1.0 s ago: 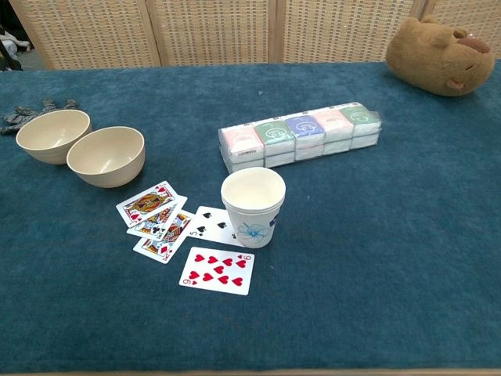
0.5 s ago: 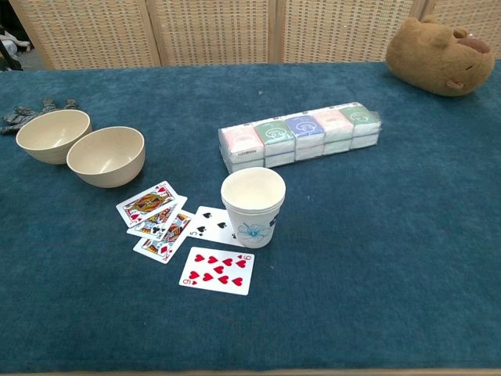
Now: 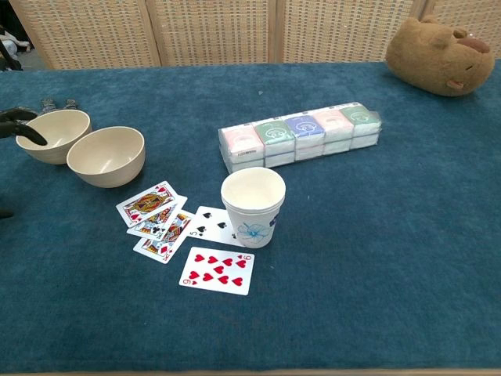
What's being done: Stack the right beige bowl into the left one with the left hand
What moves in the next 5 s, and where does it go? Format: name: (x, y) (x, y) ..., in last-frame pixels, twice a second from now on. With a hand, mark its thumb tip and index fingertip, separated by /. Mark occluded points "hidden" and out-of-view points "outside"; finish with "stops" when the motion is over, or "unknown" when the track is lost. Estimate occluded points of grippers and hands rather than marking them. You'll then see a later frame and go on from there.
beige bowl: (106, 157) (106, 157) (103, 155) (85, 121) (39, 110) (33, 116) (43, 126) (49, 131) stops
left robot hand: (12, 214)/(45, 143) (74, 193)/(87, 168) (74, 176)/(79, 164) (55, 136)/(59, 127) (10, 127)/(13, 114) (7, 131)/(9, 120) (18, 140)/(20, 130) (19, 151)/(27, 103) (14, 174)/(35, 107) (18, 194)/(46, 128) (21, 203)/(51, 138)

